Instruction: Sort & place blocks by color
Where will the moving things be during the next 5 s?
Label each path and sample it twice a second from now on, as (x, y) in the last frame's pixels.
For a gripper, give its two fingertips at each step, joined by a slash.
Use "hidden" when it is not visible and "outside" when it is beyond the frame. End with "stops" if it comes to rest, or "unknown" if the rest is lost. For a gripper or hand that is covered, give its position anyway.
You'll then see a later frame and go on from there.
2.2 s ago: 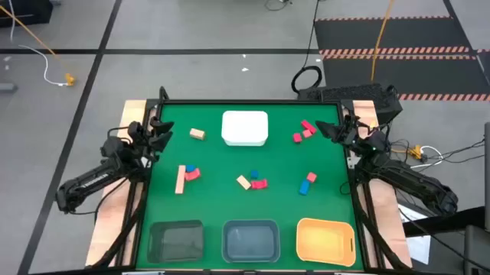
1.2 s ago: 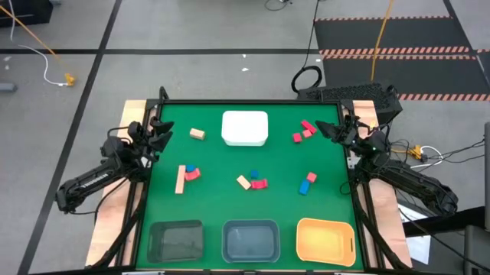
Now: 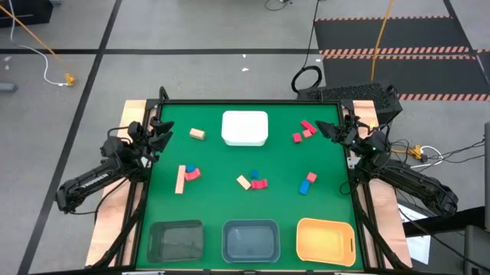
long red block: (309, 126) (309, 126) (309, 126) (309, 126) (309, 126) (309, 126) (309, 126) (309, 126) (309, 127) (309, 128) (304, 137)
robot's right gripper: (318, 123)/(314, 123) (318, 123)/(314, 123) (319, 120)/(315, 121) (329, 102)/(326, 102) (314, 91)/(317, 89) (304, 100)/(311, 98) (305, 112)/(313, 110) (301, 123)/(308, 121) (302, 125)/(309, 122) (305, 126)/(308, 124) (304, 118)/(307, 118)

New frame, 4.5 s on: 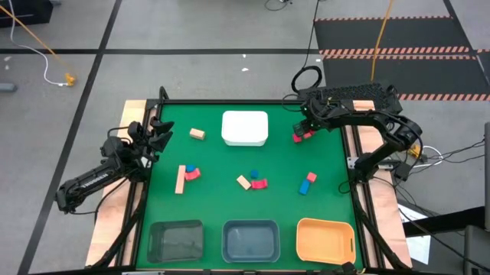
long red block: (309, 128) (304, 137) (299, 146) (317, 188) (335, 231) (321, 254) stops
robot's right gripper: (305, 126)/(308, 124) (304, 118)/(307, 118) (295, 143)/(296, 143) (312, 204)/(314, 204) (330, 234)/(332, 231) (326, 234)/(328, 229) (312, 224)/(313, 219) (296, 203)/(297, 198) (302, 170)/(307, 167) (310, 173)/(318, 168) (311, 178)/(319, 171)

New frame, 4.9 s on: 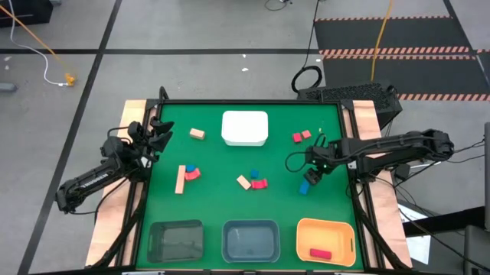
small red cube: hidden hidden (308, 183) (307, 183) (307, 183) (309, 181) (308, 180) (302, 180) (298, 180) stops
robot's left gripper: (174, 123)/(173, 132) (174, 123)/(173, 132) (174, 123)/(173, 132) (174, 123)/(173, 132) (174, 123)/(173, 132) (174, 123)/(173, 132) (174, 123)/(173, 132) (172, 121)/(169, 129) (166, 119)/(161, 127) (166, 118)/(160, 125) (161, 111)/(155, 114)
robot's right gripper: (311, 177)/(319, 170) (309, 181)/(316, 174) (306, 187)/(311, 179) (305, 184)/(309, 174) (305, 186)/(309, 176) (306, 184)/(308, 179) (304, 185)/(306, 181) (297, 182)/(298, 179) stops

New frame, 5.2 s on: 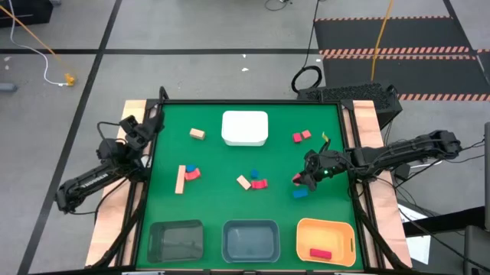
small red cube: (297, 180) (288, 159) (278, 140) (264, 123) (249, 111) (238, 110) (233, 114) (233, 115) (233, 117) stops
robot's left gripper: (165, 113)/(158, 117) (189, 112)/(188, 117) (209, 101)/(212, 111) (227, 109)/(229, 122) (231, 110)/(234, 123) (230, 106)/(234, 119) (231, 108)/(235, 122) (236, 109)/(240, 122) (239, 110)/(241, 118) (239, 111)/(241, 119) (233, 109)/(235, 115)
robot's right gripper: (293, 181)/(295, 178) (285, 159)/(286, 158) (275, 138)/(275, 138) (263, 118)/(263, 119) (244, 105)/(244, 106) (234, 109)/(235, 109) (231, 110)/(232, 110) (231, 111)/(232, 111) (231, 114)/(231, 113) (241, 111)/(240, 111) (263, 109)/(267, 109)

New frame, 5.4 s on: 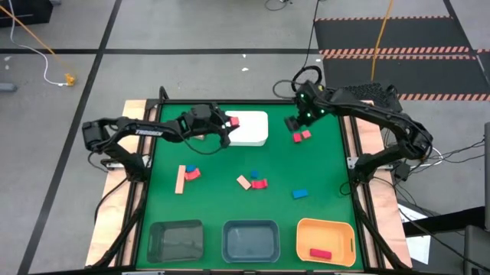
small red cube: (234, 121) (235, 132) (242, 134) (250, 135) stops
blue rectangular block: (300, 193) (300, 193) (300, 193) (300, 193) (300, 193) (300, 193) (300, 193) (292, 178) (273, 152) (254, 140) (246, 139)
robot's left gripper: (237, 120)/(239, 126) (236, 117)/(240, 126) (240, 114)/(243, 119) (242, 122)/(244, 127) (244, 131)/(245, 136) (243, 134)/(245, 140) stops
robot's right gripper: (288, 127)/(296, 124) (297, 143)/(305, 140) (287, 158)/(292, 153) (297, 177)/(299, 169) (301, 195)/(297, 186) (300, 196)/(296, 187) (300, 195)/(298, 191) (291, 184)/(290, 183) (268, 148)/(268, 146) (252, 141)/(252, 139) (243, 143)/(243, 141)

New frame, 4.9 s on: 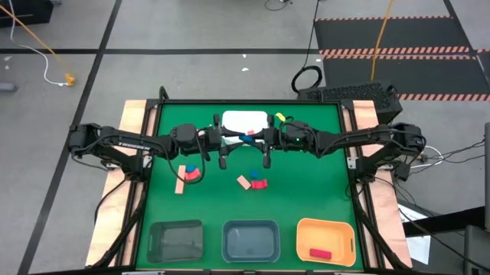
blue rectangular block: (247, 139) (245, 140) (245, 139) (245, 141) (231, 175) (198, 221) (179, 235) stops
robot's left gripper: (245, 135)/(246, 143) (245, 135)/(246, 142) (246, 137)/(246, 140) (245, 138)/(245, 141) (238, 165)/(237, 167) (195, 225)/(196, 226) (173, 231)/(175, 234) (173, 231)/(175, 233) (173, 230)/(177, 234) (208, 208)/(209, 211) (220, 180)/(221, 185)
robot's right gripper: (244, 142)/(244, 140) (243, 143)/(243, 141) (246, 148)/(247, 142) (282, 142)/(285, 136) (305, 141)/(310, 136) (305, 154)/(309, 151) (296, 150)/(300, 147) (292, 141)/(297, 137) (293, 138)/(300, 133) (296, 139)/(304, 137) (293, 136)/(300, 134)

